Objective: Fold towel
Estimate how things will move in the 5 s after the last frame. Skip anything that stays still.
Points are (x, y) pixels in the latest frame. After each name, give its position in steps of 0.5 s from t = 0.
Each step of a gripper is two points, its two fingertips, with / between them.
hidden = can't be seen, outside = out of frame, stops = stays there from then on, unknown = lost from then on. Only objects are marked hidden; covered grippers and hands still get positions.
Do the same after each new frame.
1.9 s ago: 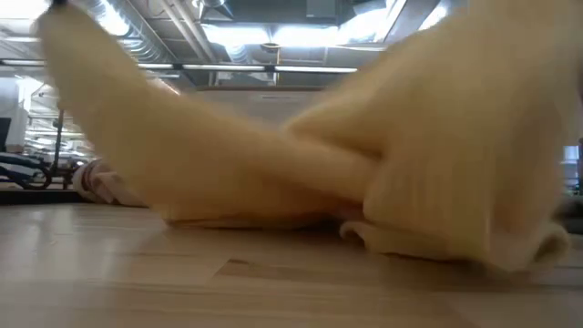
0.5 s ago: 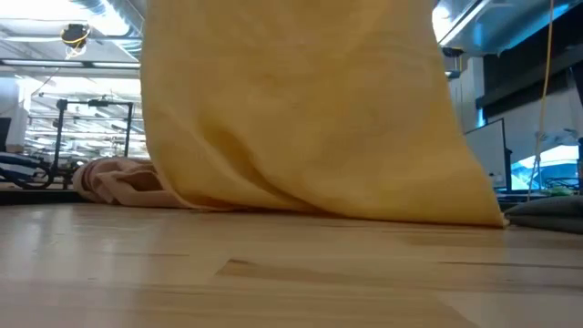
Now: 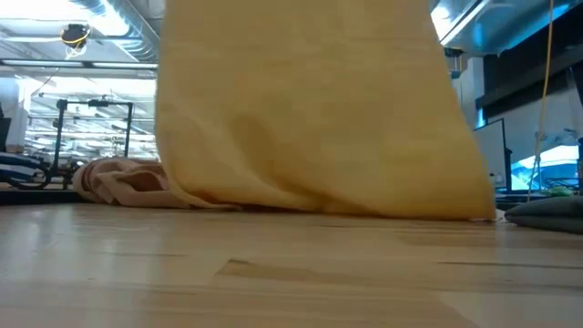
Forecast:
yellow towel: (314, 82) (297, 73) (317, 78) (315, 101) (291, 121) (266, 108) (221, 100) (259, 100) (351, 100) (319, 102) (291, 136)

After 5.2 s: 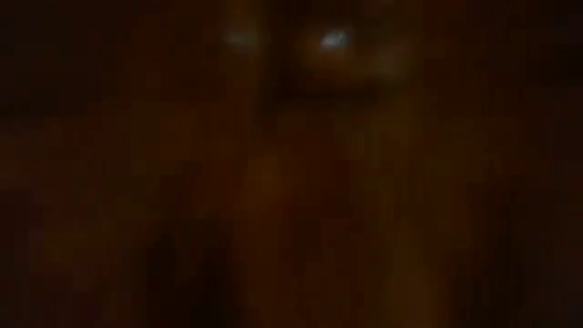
yellow towel: (291, 164) (291, 164) (262, 166) (236, 172) (240, 188) (238, 191) (237, 197) (248, 196) (269, 189) (266, 184) (256, 182)
robot's right gripper: outside outside outside outside (372, 4)/(372, 4) (340, 25)/(340, 25) (367, 24)/(367, 24) (439, 54)/(439, 54) outside outside outside

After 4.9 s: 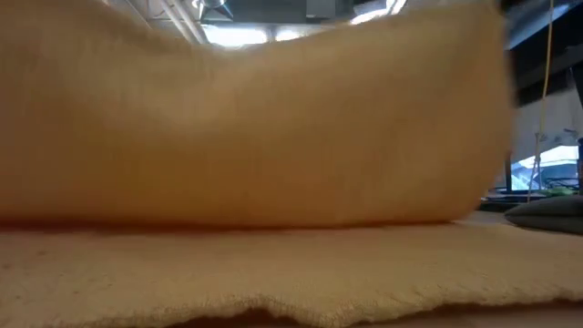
yellow towel: (260, 182) (241, 182) (241, 191) (241, 196) (260, 190) (279, 185) (288, 180) (290, 177) (291, 173) (289, 187) (287, 223)
robot's right gripper: (499, 11)/(499, 11) (395, 2)/(395, 2) (388, 21)/(388, 21) (431, 41)/(431, 41) (498, 63)/(498, 63) outside outside outside outside outside outside

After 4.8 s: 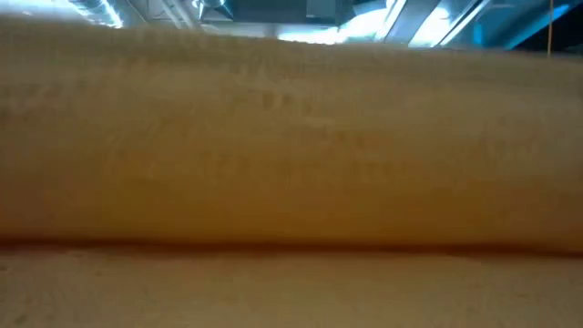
yellow towel: (287, 196) (287, 250) (287, 248) (287, 248) (283, 249) (278, 250) stops
robot's left gripper: outside outside outside (93, 155)/(83, 145) outside (11, 140)/outside (133, 133)/(100, 104) (118, 123)/(78, 94) outside outside outside
robot's right gripper: outside outside outside (424, 168)/(398, 170) (451, 239)/(425, 232) (377, 105)/(362, 119) (272, 14)/(283, 42) (310, 27)/(309, 63) (470, 169)/(432, 173) (465, 238)/(427, 227) (457, 249)/(429, 236)

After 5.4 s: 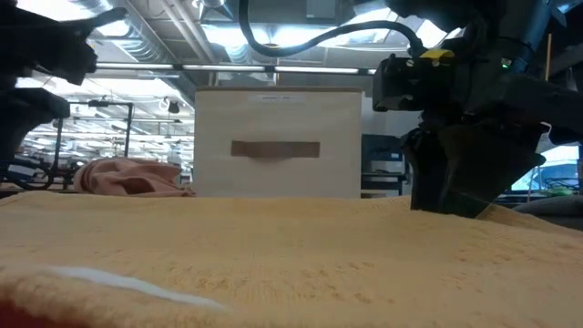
yellow towel: (277, 250) (275, 250) (271, 251) (274, 251) (276, 250) (278, 250) (278, 250) (278, 250) (278, 247) (272, 216) (269, 165)
robot's left gripper: outside outside outside outside outside outside outside outside outside outside (49, 46)/(48, 46)
robot's right gripper: (438, 243)/(415, 232) (435, 243)/(412, 232) (438, 244)/(414, 232) (468, 253)/(436, 239) (445, 201)/(416, 194) (443, 203)/(410, 193) (458, 220)/(423, 208) (472, 256)/(435, 239) (464, 255)/(450, 248) (446, 220)/(445, 220) (425, 91)/(425, 91)

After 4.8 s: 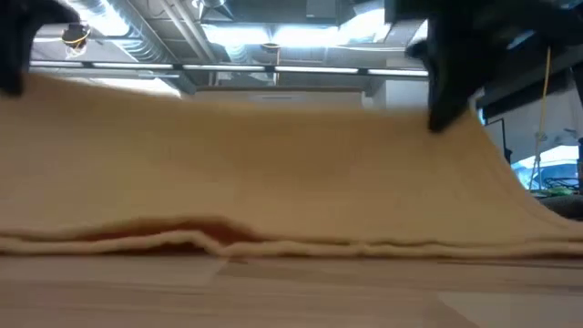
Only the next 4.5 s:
yellow towel: (264, 175) (276, 149) (287, 124) (275, 166) (261, 209) (263, 225) stops
robot's left gripper: (19, 91)/(19, 91) (60, 31)/(59, 31) outside outside outside outside outside outside outside outside
robot's right gripper: (432, 129)/(431, 129) (411, 65)/(410, 65) outside (524, 114)/(523, 114) (447, 168)/(445, 167) (471, 142)/(454, 140) (440, 143)/(426, 143) (461, 172)/(445, 176) (575, 73)/(487, 110) (547, 124)/(467, 143)

